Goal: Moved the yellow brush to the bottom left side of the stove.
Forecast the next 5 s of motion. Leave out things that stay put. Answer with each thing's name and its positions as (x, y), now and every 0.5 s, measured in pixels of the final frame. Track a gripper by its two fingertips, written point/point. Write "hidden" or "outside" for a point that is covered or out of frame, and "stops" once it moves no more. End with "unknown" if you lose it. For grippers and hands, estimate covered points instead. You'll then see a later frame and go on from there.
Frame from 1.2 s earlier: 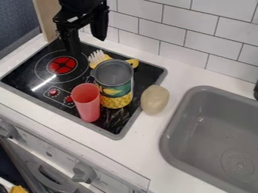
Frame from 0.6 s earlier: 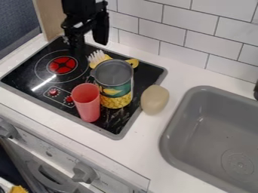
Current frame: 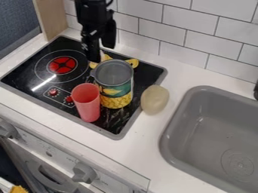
yellow brush with white bristles: (111, 62) (111, 62) (110, 62) (110, 62) (89, 48) (52, 45) (22, 56) (18, 69) (19, 75) (17, 80) (17, 84)
black robot gripper: (95, 62)/(110, 48) (101, 69)/(115, 58) (105, 68)/(115, 60) (109, 68)/(115, 62) (90, 54)/(98, 48) (52, 53)/(63, 45) (22, 67)/(34, 59) (16, 80)/(29, 72) (17, 86)/(31, 78) (12, 79)/(34, 67) (9, 74)/(36, 60)

